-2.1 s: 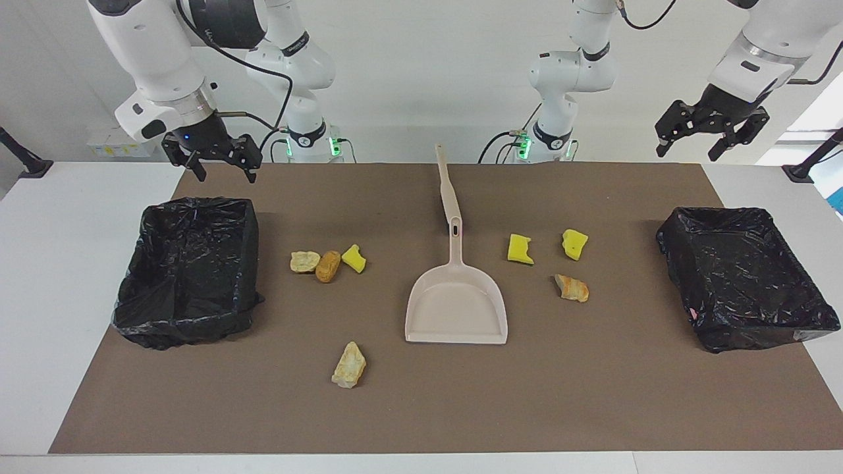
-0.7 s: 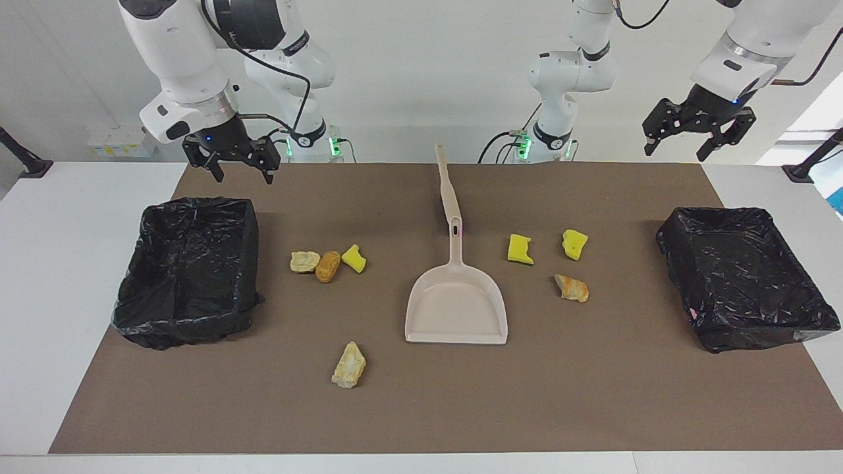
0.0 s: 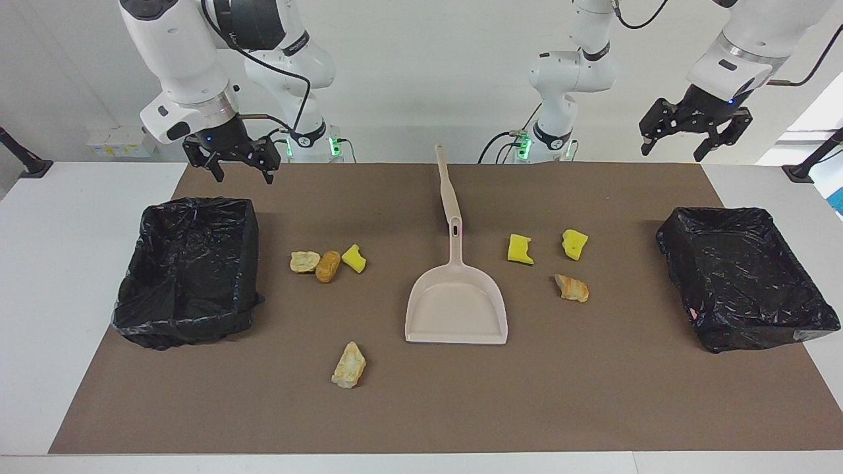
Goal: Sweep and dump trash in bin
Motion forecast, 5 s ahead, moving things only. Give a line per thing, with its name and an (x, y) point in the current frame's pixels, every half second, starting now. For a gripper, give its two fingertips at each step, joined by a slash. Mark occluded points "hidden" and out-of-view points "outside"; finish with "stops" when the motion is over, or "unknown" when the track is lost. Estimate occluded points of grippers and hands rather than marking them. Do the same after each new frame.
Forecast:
beige hand brush with black bristles: (448, 192) (448, 192) (448, 192) (448, 192) (448, 192) (448, 192) (448, 192) (448, 192) (448, 192) (455, 197) (495, 225)
robot's left gripper: (648, 152)/(696, 157) (644, 151)/(693, 156) (641, 150)/(689, 156) (634, 150)/(681, 156) (607, 156)/(653, 164) (530, 173)/(569, 177) (464, 175)/(497, 175) (432, 167)/(461, 169) (434, 169)/(457, 170) (448, 176)/(456, 176) (484, 195)/(492, 195)
robot's right gripper: (223, 179)/(268, 181) (223, 179)/(268, 181) (223, 178)/(268, 181) (223, 178)/(268, 181) (224, 178)/(269, 181) (227, 174)/(271, 177) (231, 172)/(274, 174) (231, 171)/(272, 173) (238, 175)/(275, 174) (242, 179)/(276, 177) (270, 191)/(300, 186)

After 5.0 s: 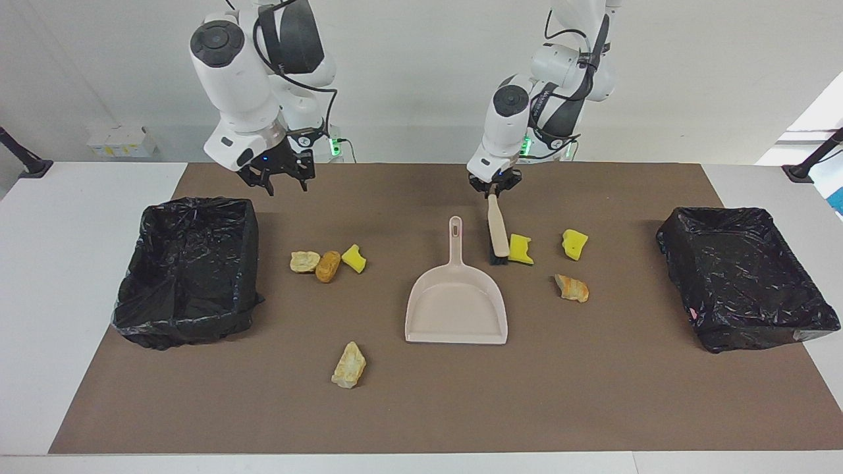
beige dustpan: (456, 295) (456, 295) (456, 295) (456, 295) (454, 294) (451, 299) (443, 300) (422, 284) (424, 269) (434, 265) (441, 266)
beige hand brush with black bristles: (497, 226) (540, 244) (584, 250) (606, 247) (625, 254) (645, 265) (646, 272) (647, 278) (644, 281) (611, 279) (545, 268)
yellow notched sponge piece: (520, 249) (560, 262) (592, 272) (598, 277) (600, 278) (602, 278) (602, 278) (602, 278) (602, 278) (578, 276) (517, 266)
orange croissant piece: (572, 288) (574, 290) (592, 304) (601, 308) (601, 308) (601, 308) (601, 308) (601, 308) (601, 308) (581, 306) (528, 293)
robot's left gripper: (486, 197)/(494, 196) (527, 214)/(536, 213) (576, 218)/(585, 217) (591, 213)/(600, 213) (613, 221)/(622, 220) (635, 234)/(645, 233) (632, 241)/(642, 241) (632, 246)/(642, 246) (632, 250)/(642, 250) (607, 250)/(617, 251) (537, 236)/(546, 238)
robot's right gripper: (273, 192)/(303, 188) (362, 218)/(391, 217) (438, 225)/(464, 226) (441, 241)/(466, 242) (439, 244)/(459, 245) (439, 245)/(451, 245) (396, 260)/(407, 253) (365, 261)/(371, 250) (375, 257)/(376, 246) (380, 260)/(381, 249) (388, 264)/(388, 254)

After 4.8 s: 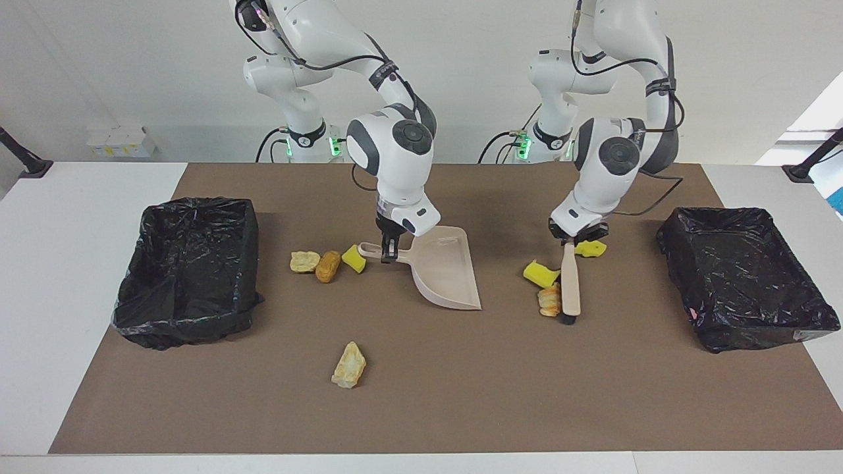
beige dustpan: (437, 266) (448, 267) (448, 267) (448, 267) (448, 267) (448, 267) (448, 267) (448, 267) (448, 267) (446, 272) (414, 281)
beige hand brush with black bristles: (569, 275) (507, 256) (480, 244) (541, 227) (614, 217) (595, 223) (548, 236) (491, 247) (481, 245) (500, 221) (490, 196)
yellow notched sponge piece: (540, 274) (480, 254) (448, 248) (448, 248) (448, 248) (448, 248) (448, 248) (448, 248) (448, 248) (447, 252) (419, 260)
yellow sponge chunk: (587, 245) (587, 245) (587, 245) (587, 245) (587, 245) (579, 245) (535, 254) (480, 270) (468, 270) (467, 274) (438, 284)
orange croissant piece: (549, 302) (494, 281) (444, 273) (444, 273) (444, 273) (444, 273) (444, 273) (443, 273) (440, 274) (438, 277) (407, 286)
robot's left gripper: (566, 244)/(575, 245) (504, 224)/(513, 226) (475, 212)/(484, 213) (520, 192)/(530, 191) (597, 188)/(606, 185) (581, 197)/(588, 193) (523, 214)/(531, 211) (470, 223)/(477, 221) (460, 216)/(469, 215) (486, 195)/(495, 193) (479, 166)/(488, 165)
robot's right gripper: (385, 262)/(385, 251) (395, 265)/(395, 254) (394, 265)/(395, 255) (394, 265)/(394, 255) (393, 265)/(394, 255) (393, 266)/(394, 255) (393, 266)/(394, 256) (393, 266)/(394, 256) (393, 266)/(393, 256) (392, 266)/(393, 256) (359, 270)/(362, 259)

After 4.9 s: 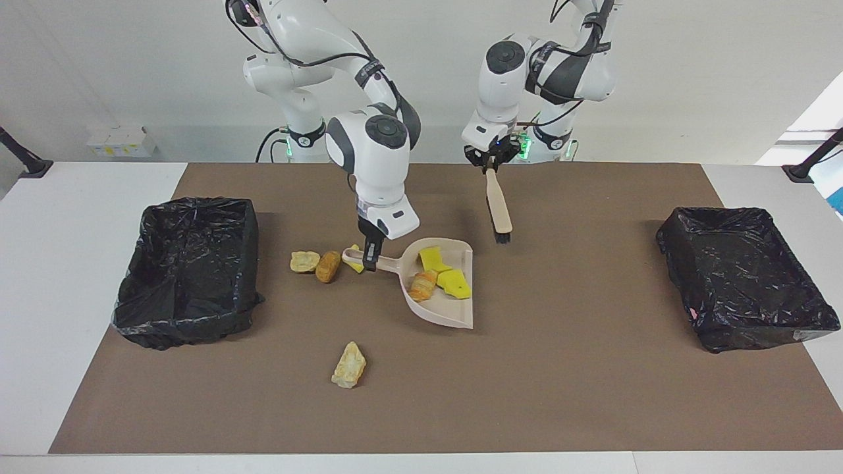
beige dustpan: (429, 280) (365, 283) (272, 278) (193, 260) (155, 234) (154, 227) (166, 229) (204, 245) (261, 265) (333, 280) (404, 293)
beige hand brush with black bristles: (497, 200) (468, 183) (463, 184) stops
yellow notched sponge piece: (433, 259) (374, 261) (283, 255) (207, 238) (181, 216) (192, 213) hidden hidden (211, 229) stops
yellow sponge chunk: (453, 283) (391, 287) (296, 282) (219, 267) (193, 253) (200, 259) hidden hidden (191, 262) stops
orange croissant piece: (423, 286) (357, 288) (262, 283) (184, 266) (166, 244) (186, 244) hidden hidden (180, 254) stops
robot's left gripper: (484, 172)/(493, 171) (458, 161)/(466, 160) (450, 160)/(458, 159) (450, 163)/(461, 162) (451, 170)/(483, 168) (499, 173)/(537, 172) (578, 152)/(624, 155) (641, 130)/(691, 135) (640, 132)/(690, 137) (641, 136)/(691, 142) (645, 137)/(695, 143)
robot's right gripper: (369, 270)/(372, 259) (301, 268)/(305, 257) (198, 272)/(206, 260) (101, 246)/(110, 234) (81, 208)/(89, 196) (64, 183)/(71, 171) (78, 185)/(85, 173) (129, 207)/(139, 198) (222, 208)/(236, 203) (309, 222)/(323, 220) (404, 234)/(417, 234)

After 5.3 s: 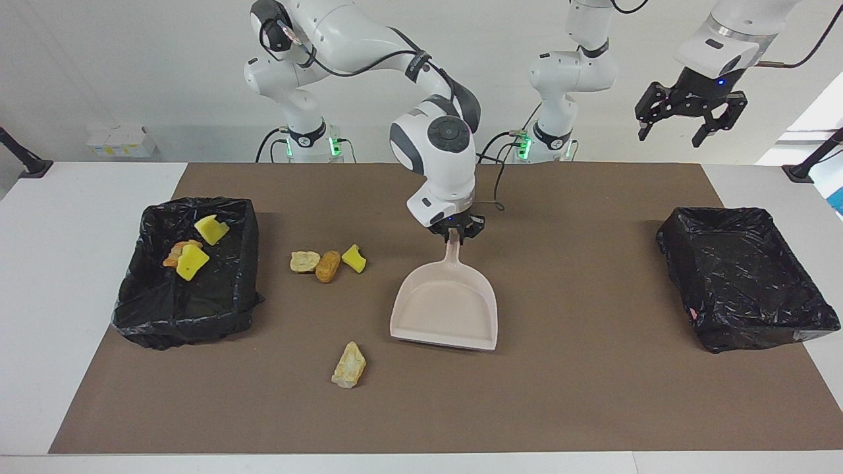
beige dustpan: (445, 299) (462, 304) (462, 304) (462, 304) (462, 304) (462, 304) (462, 304) (462, 304) (462, 304) (464, 304) (479, 306)
robot's left gripper: (645, 137)/(695, 143) (645, 137)/(695, 142) (645, 137)/(695, 142) (645, 137)/(695, 142) (645, 137)/(695, 142) (630, 137)/(679, 143) (523, 191)/(567, 198) (452, 248)/(489, 254) (451, 258)/(486, 264) (466, 261)/(479, 263) (500, 262)/(511, 267)
robot's right gripper: (450, 242)/(462, 244) (457, 249)/(482, 252) (401, 249)/(442, 250) (310, 252)/(356, 248) (211, 225)/(262, 225) (198, 184)/(248, 185) (202, 178)/(250, 179) (207, 172)/(254, 173) stops

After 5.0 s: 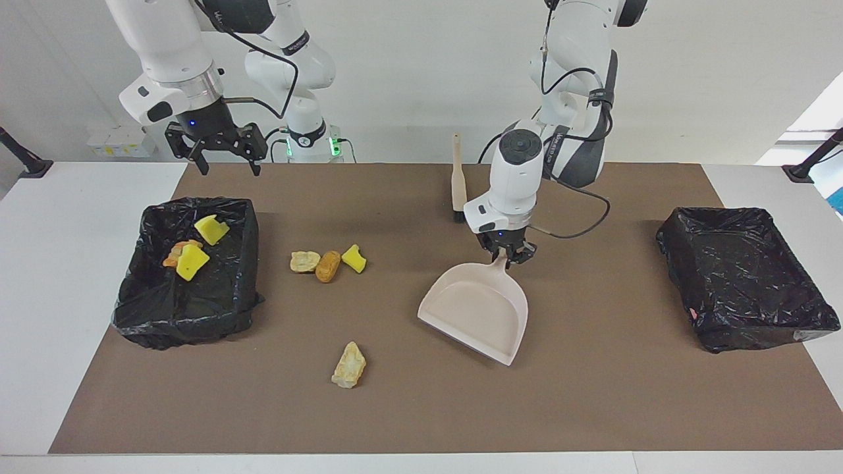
beige dustpan: (477, 305) (503, 308) (517, 303) (526, 302) (526, 302) (526, 302) (526, 302) (526, 302) (525, 300) (519, 295) (510, 290)
beige hand brush with black bristles: (458, 184) (458, 184) (458, 184) (458, 184) (458, 184) (458, 184) (456, 183) (438, 186) (380, 204) (310, 225) (283, 238)
robot's left gripper: (496, 261)/(507, 266) (536, 270)/(545, 279) (562, 274)/(569, 284) (567, 273)/(574, 284) (567, 273)/(573, 283) (566, 273)/(573, 283) (566, 273)/(573, 283) (566, 273)/(573, 283) (566, 272)/(573, 282) (558, 269)/(563, 279) (539, 262)/(544, 271)
robot's right gripper: (208, 172)/(255, 173) (244, 170)/(290, 168) (341, 162)/(380, 166) (393, 155)/(424, 167) (426, 145)/(456, 152) (439, 155)/(464, 158) (447, 155)/(459, 156) (443, 154)/(452, 155) (380, 162)/(389, 166) (310, 190)/(320, 194) (299, 201)/(308, 203)

